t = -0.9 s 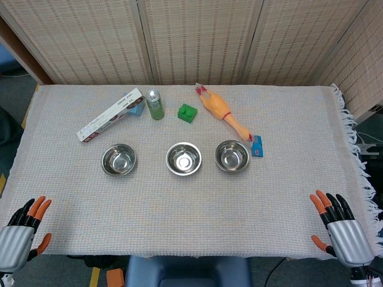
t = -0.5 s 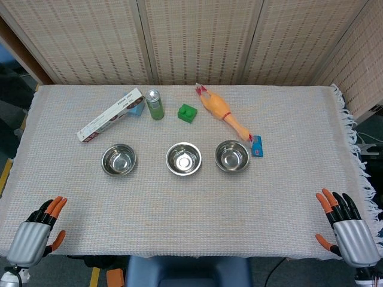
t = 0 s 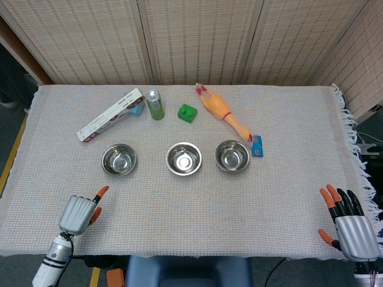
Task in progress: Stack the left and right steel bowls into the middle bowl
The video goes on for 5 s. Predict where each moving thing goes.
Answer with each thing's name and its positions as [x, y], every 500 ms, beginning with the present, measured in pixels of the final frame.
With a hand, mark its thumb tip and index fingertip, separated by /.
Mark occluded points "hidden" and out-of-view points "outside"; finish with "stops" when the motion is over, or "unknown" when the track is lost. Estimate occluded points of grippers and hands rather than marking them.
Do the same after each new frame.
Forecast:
steel bowl: [119, 160] [119, 160] [121, 158] [138, 154] [167, 157] [183, 158] stops
steel bowl: [232, 156] [232, 156] [232, 156] [232, 156] [232, 156] [232, 156] [232, 156] [232, 156] [232, 156] [220, 152] [199, 151]
left hand: [100, 208]/[108, 187] [114, 184]/[118, 169] [120, 176]/[122, 164] [130, 170]/[130, 159] [158, 173]/[160, 163] [172, 173]/[178, 158] [151, 180]/[158, 156] [69, 207]/[71, 177] [59, 210]/[60, 179] [57, 209]/[57, 178] [56, 209]/[56, 178]
right hand: [320, 231]/[321, 190] [319, 227]/[320, 187] [320, 226]/[321, 185] [321, 225]/[322, 185] [322, 226]/[325, 185] [323, 227]/[326, 185] [310, 220]/[309, 181] [266, 194]/[258, 160] [235, 175]/[232, 142] [226, 169]/[223, 138] [207, 168]/[203, 135]

